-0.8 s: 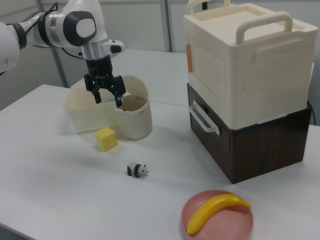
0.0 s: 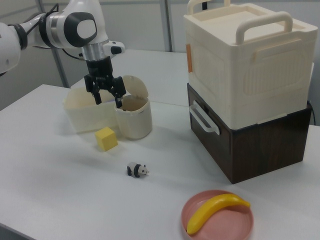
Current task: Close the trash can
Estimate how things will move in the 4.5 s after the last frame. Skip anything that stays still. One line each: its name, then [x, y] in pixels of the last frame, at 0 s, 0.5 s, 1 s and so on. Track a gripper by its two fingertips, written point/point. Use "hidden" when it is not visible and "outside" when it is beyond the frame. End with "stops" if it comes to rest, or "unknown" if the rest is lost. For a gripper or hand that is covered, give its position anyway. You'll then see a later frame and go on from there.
small white trash can: [134, 110] [134, 110] [134, 110] [134, 110] [134, 110] [134, 110] [134, 113] [133, 117] [132, 118] [131, 120]
gripper: [120, 107]/[101, 104] [118, 108]/[99, 106] [120, 106]/[111, 105] [131, 82]/[131, 82] [132, 68]/[132, 68] [135, 74]/[135, 74] [130, 93]/[130, 93] [128, 104]/[128, 104] [120, 110]/[115, 110] [120, 107]/[101, 106]

